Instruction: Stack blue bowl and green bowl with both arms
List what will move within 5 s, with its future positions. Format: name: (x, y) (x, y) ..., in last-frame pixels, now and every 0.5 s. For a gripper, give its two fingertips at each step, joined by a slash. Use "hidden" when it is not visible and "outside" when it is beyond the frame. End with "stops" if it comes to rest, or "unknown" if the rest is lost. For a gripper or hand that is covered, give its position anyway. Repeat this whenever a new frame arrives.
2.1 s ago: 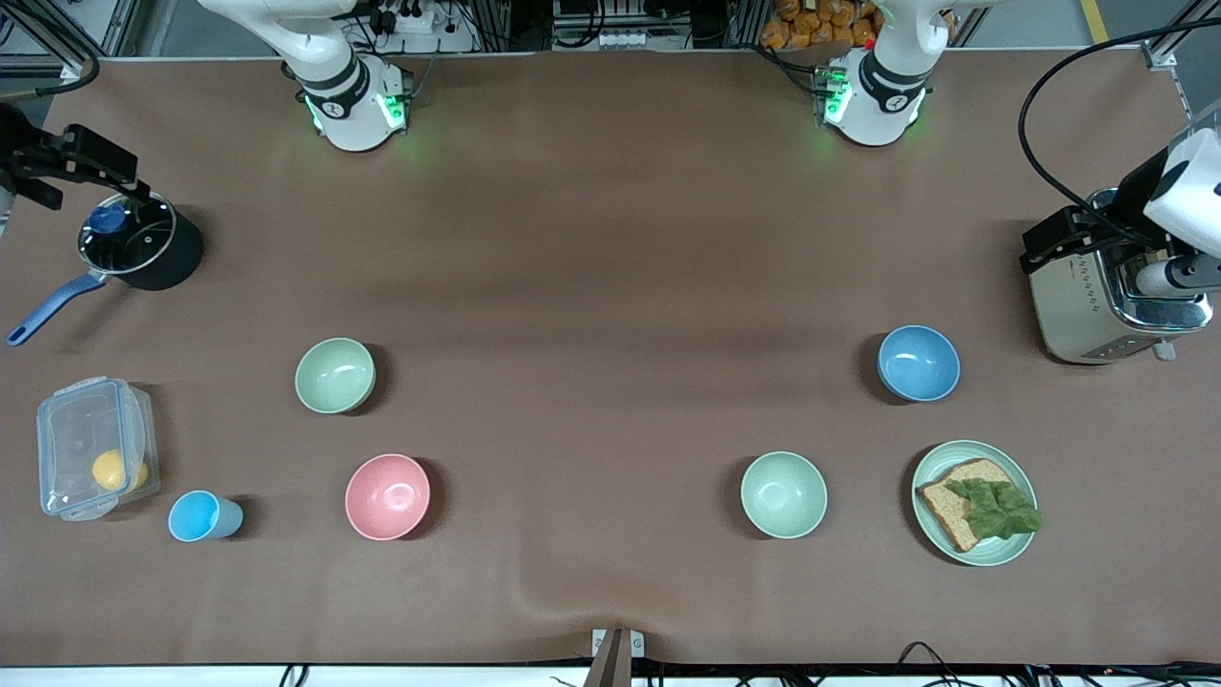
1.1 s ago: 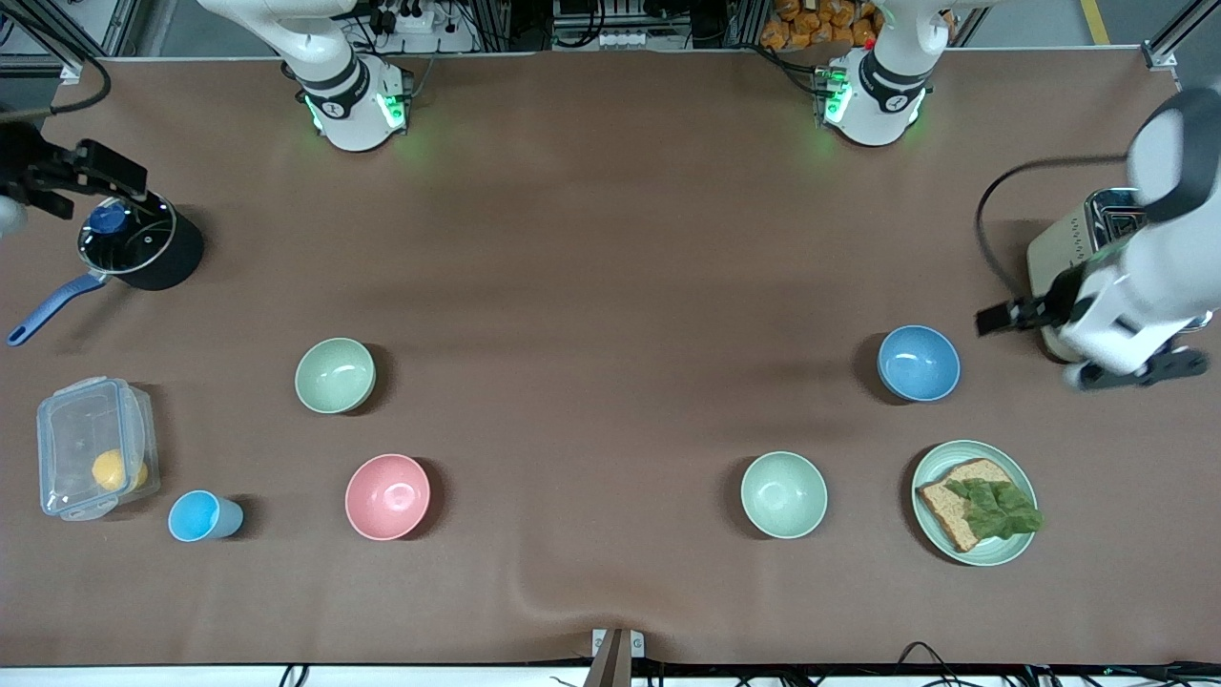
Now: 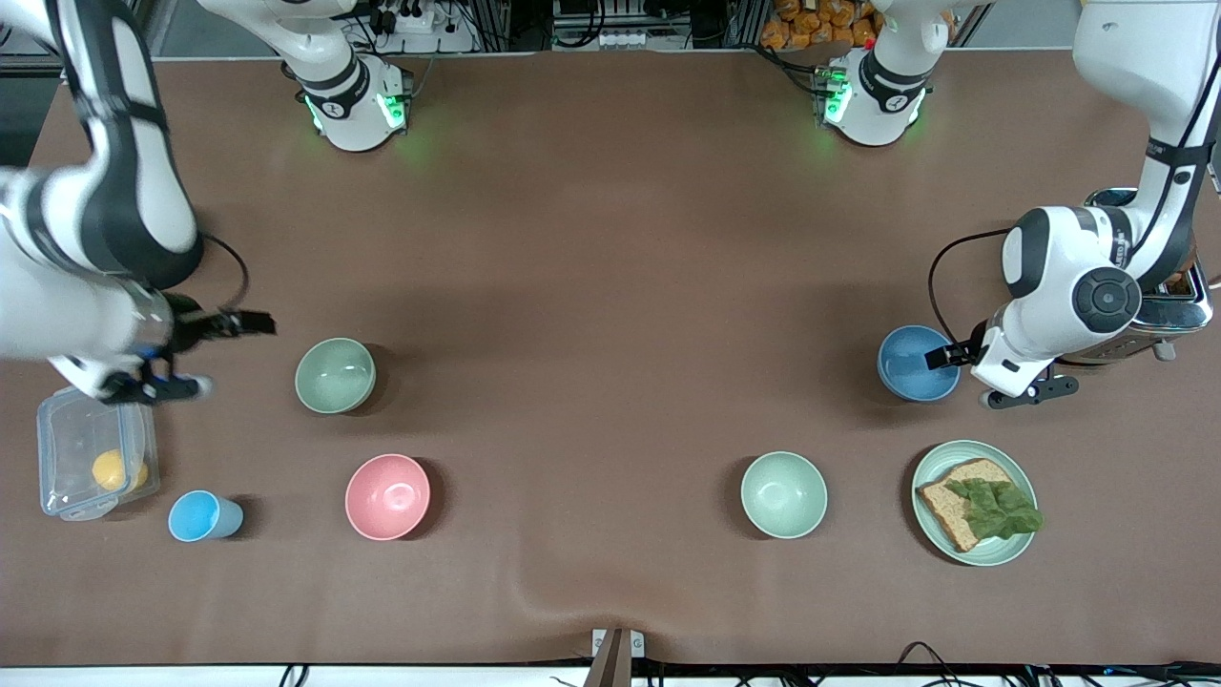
green bowl: (336, 376) (336, 376) (336, 376) (340, 374) (346, 372) (401, 363) (462, 352) (596, 332) (643, 334) (667, 335) (664, 342)
blue bowl: (918, 363) (918, 363) (914, 366) (891, 385) (886, 377) (854, 372) (819, 368) (802, 374) (778, 380) (768, 391) (755, 387)
robot's left gripper: (934, 366)/(985, 354) (929, 372)/(972, 362) (937, 371)/(951, 368) (924, 384)/(927, 384) (926, 375)/(929, 375) (843, 356)/(846, 356) (844, 356)/(847, 355) (838, 365)/(841, 364) (809, 368)/(812, 367) (801, 382)/(803, 381) (791, 380)/(794, 379)
robot's right gripper: (212, 332)/(270, 327) (273, 363)/(323, 358) (289, 372)/(335, 370) (308, 374)/(334, 372) (319, 374)/(322, 374) (309, 366)/(312, 365) (409, 355)/(412, 354) (560, 331)/(563, 331) (605, 332)/(608, 332) (634, 332)/(637, 332) (623, 332)/(655, 341)

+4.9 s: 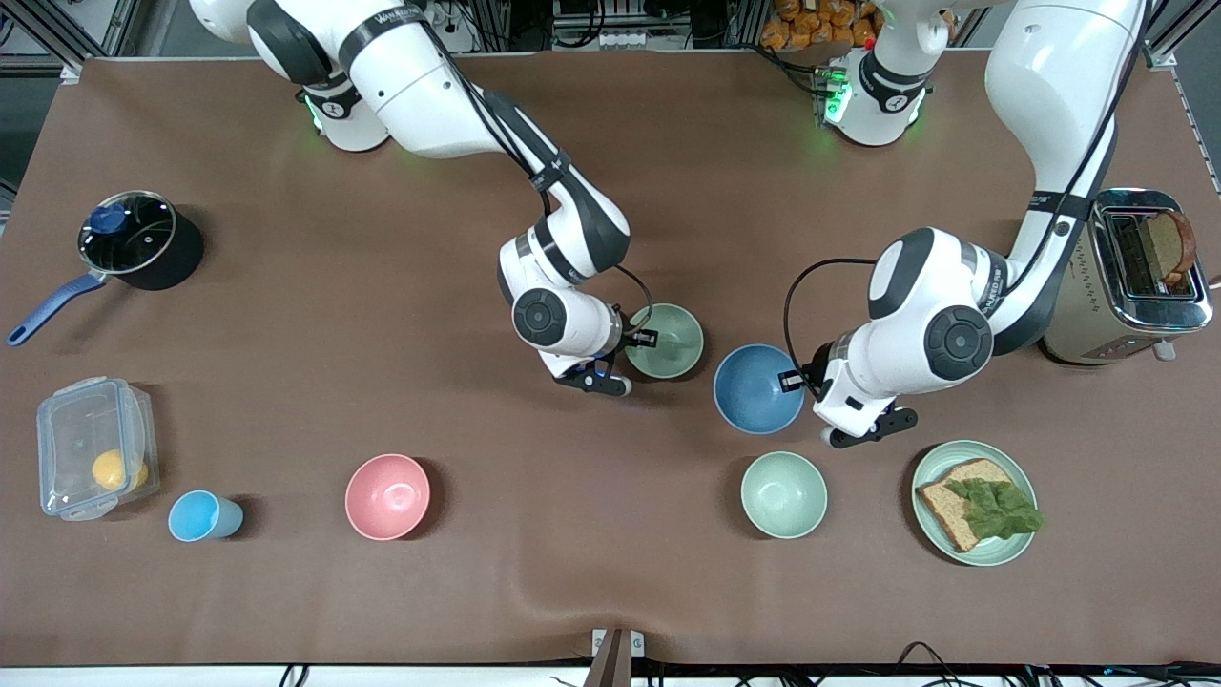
blue bowl: (759, 389) (740, 377) (704, 359) (670, 344) stops
robot's left gripper: (792, 380)/(794, 380) (775, 372)/(778, 371) (740, 352)/(742, 352) (704, 339)/(706, 339) (701, 333)/(703, 333) (692, 331)/(695, 330) (695, 334)/(698, 333) (690, 336)/(701, 334) (688, 358)/(733, 350) (801, 380)/(860, 370) (951, 333)/(1024, 321)
robot's right gripper: (623, 334)/(649, 338) (603, 344)/(642, 373) (594, 359)/(623, 398) (607, 347)/(626, 391) (614, 345)/(629, 389) (607, 343)/(623, 386) (607, 340)/(625, 383) (607, 338)/(626, 380) (607, 338)/(627, 380) (558, 346)/(589, 383) (382, 352)/(429, 378)

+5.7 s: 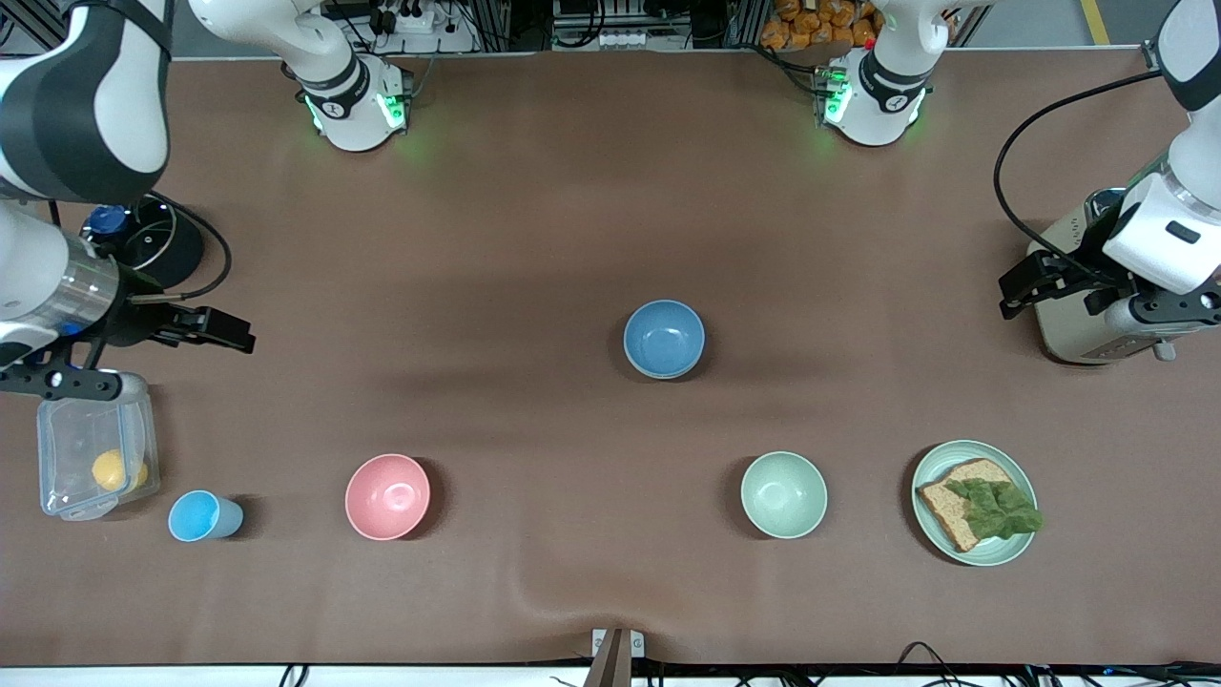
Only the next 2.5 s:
robot's left gripper: (1006, 315)/(1083, 310) (1016, 300)/(1095, 294) (1019, 294)/(1097, 288) (1018, 282)/(1097, 277) stops
robot's right gripper: (181, 340)/(249, 346) (194, 326)/(266, 329) (143, 305)/(216, 304) (116, 251)/(187, 253) (106, 245)/(177, 248) (89, 244)/(165, 250)

